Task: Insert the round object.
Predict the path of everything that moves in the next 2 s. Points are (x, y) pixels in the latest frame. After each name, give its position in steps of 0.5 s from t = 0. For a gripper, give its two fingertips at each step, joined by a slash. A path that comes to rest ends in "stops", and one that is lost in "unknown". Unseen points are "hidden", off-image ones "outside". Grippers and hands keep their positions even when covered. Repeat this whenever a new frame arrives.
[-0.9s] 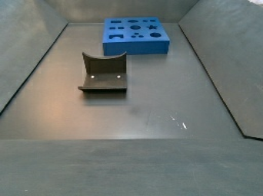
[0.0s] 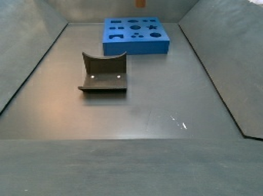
brown round peg: (141, 3) (138, 9) (136, 13) (135, 14) (138, 18)
robot gripper: outside outside (129, 8)/(143, 8) (128, 9)/(141, 9) (131, 14)/(145, 14)

